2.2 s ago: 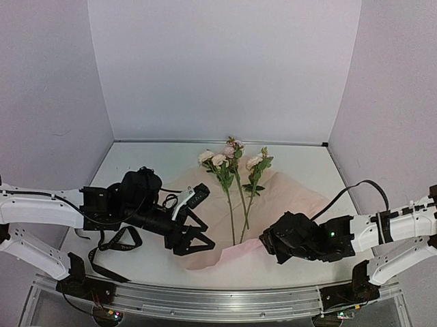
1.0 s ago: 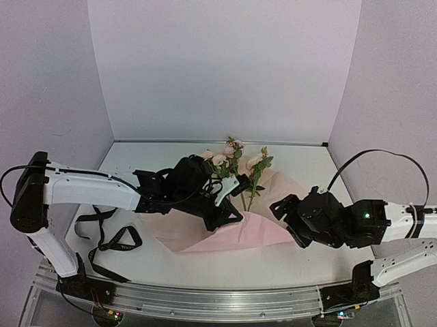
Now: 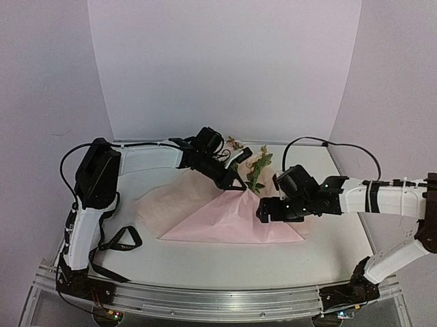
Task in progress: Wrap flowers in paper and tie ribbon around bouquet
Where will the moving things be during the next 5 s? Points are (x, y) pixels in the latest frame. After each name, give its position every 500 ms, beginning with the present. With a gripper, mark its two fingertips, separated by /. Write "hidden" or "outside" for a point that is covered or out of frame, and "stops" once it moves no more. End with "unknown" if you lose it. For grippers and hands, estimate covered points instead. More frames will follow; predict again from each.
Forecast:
left gripper: (246, 189)/(246, 187) (238, 190)/(238, 188) (242, 186)/(242, 184) (242, 188)/(242, 186) (239, 182)/(240, 179) (227, 168)/(228, 164) (232, 190)/(233, 186) (236, 211)/(237, 208) (240, 227)/(241, 224) stops
right gripper: (262, 222)/(257, 214) (261, 221)/(255, 216) (266, 221)/(261, 216) (266, 225)/(262, 221) (270, 231)/(268, 228) (275, 232)/(273, 229) (282, 234)/(278, 228) (289, 235)/(283, 227) (295, 237)/(289, 228) (294, 234)/(294, 231) (286, 226)/(286, 223)

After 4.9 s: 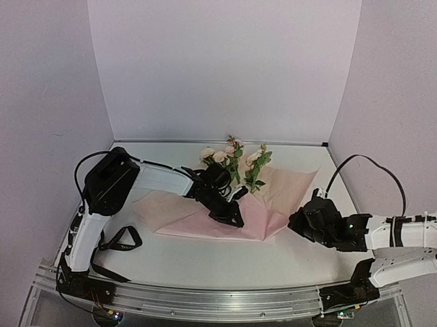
pink wrapping paper: (227, 200) (217, 200) (214, 200) (214, 200) (212, 202) stops
left gripper: (242, 227)/(244, 224) (244, 225)/(245, 222) (227, 213)/(228, 210) (206, 225)/(207, 222) (204, 230)/(205, 228) (203, 215)/(209, 210) (203, 195)/(213, 187) (208, 189)/(213, 184) (209, 189)/(210, 187) (204, 191)/(208, 187) (179, 202)/(188, 193)
right gripper: (288, 226)/(289, 223) (269, 225)/(269, 221) (259, 223)/(259, 219) (252, 220)/(251, 217) (234, 225)/(232, 222) (229, 226)/(227, 223) (227, 227)/(225, 224) (226, 226)/(222, 223) (226, 225)/(220, 221) (226, 228)/(224, 225) (226, 230)/(225, 228)

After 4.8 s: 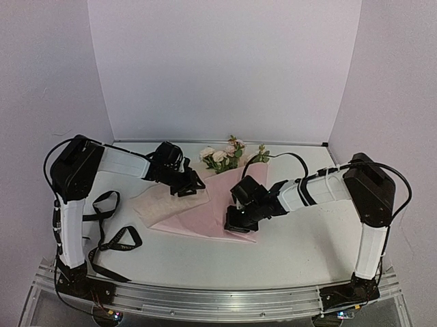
pink wrapping paper: (210, 202) (210, 202) (209, 202) (208, 202) (208, 201) (211, 198) (223, 193) (230, 191) (232, 193) (233, 195) (234, 197)
left gripper: (197, 193)/(206, 187) (155, 214)/(164, 203) (155, 227)/(161, 217) (156, 229)/(159, 224) (157, 219)/(159, 217) (162, 210)/(163, 207) (195, 199)/(196, 196) (218, 195)/(219, 193) (226, 197)/(227, 195) (234, 199)/(234, 197) (240, 208)/(241, 206)
right gripper: (226, 230)/(225, 228) (227, 230)/(225, 227) (225, 229)/(223, 227) (223, 229)/(222, 226) (222, 228)/(221, 226) (221, 228)/(219, 226) (220, 228)/(219, 226) (228, 229)/(226, 226) (240, 229)/(239, 227) (253, 230)/(251, 227) (250, 227)/(249, 224)

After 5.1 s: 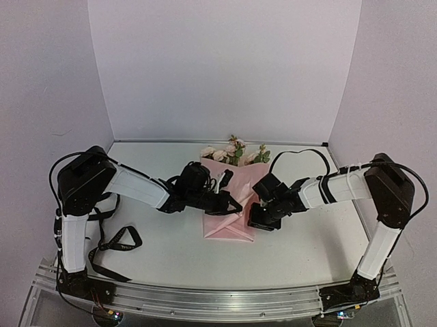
left gripper: (242, 211)/(242, 208) (244, 211)/(244, 208) (245, 211)/(246, 208) (245, 211)/(246, 209) (243, 208)/(245, 205) (227, 204)/(228, 201) (222, 218)/(224, 215) (222, 221)/(224, 219) (224, 229)/(226, 226) (223, 232)/(225, 229) (223, 232)/(224, 230)
right gripper: (249, 226)/(248, 223) (264, 211)/(253, 204) (270, 198)/(254, 188) (262, 195)/(254, 188) (258, 188)/(256, 186) (258, 186)/(254, 183) (263, 189)/(249, 181) (260, 184)/(255, 181) (262, 183)/(261, 181) (268, 185)/(262, 181) (262, 189)/(255, 185)

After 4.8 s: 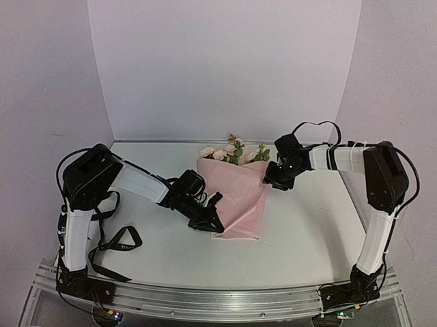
left gripper: (223, 232)/(224, 230) (223, 232)/(224, 230) (222, 233)/(223, 230) (222, 233)/(223, 230) (220, 235)/(222, 232) (217, 237)/(219, 234) (212, 234)/(214, 231) (213, 226)/(215, 222) (213, 226)/(215, 223) (212, 219)/(214, 216) (209, 206)/(211, 203)
right gripper: (271, 187)/(263, 182) (252, 193)/(246, 190) (236, 216)/(231, 213) (231, 227)/(227, 223) (238, 223)/(234, 219) (243, 219)/(239, 215) (242, 219)/(238, 216) (243, 220)/(239, 217) (234, 225)/(229, 222) (226, 230)/(221, 227) (225, 232)/(221, 230)

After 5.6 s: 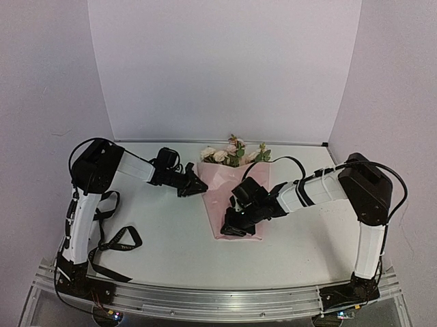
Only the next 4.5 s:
black ribbon: (106, 236) (106, 236) (106, 236) (106, 236) (106, 236) (106, 236) (114, 233) (124, 231) (135, 230) (137, 229)
left gripper: (206, 191)/(208, 187) (198, 172)/(200, 169) (191, 159)/(194, 155) (163, 176)/(169, 167) (119, 212)/(131, 198) (97, 243)/(110, 228) (107, 243)/(114, 235) (130, 227)/(133, 225) (153, 212)/(156, 208) (156, 205)/(158, 201)
right gripper: (224, 234)/(221, 232) (224, 235)/(221, 232) (231, 218)/(224, 215) (244, 209)/(234, 206) (258, 214)/(247, 211) (265, 220)/(252, 218) (267, 221)/(255, 219) (248, 220)/(240, 216) (211, 219)/(207, 214) (186, 232)/(182, 218)

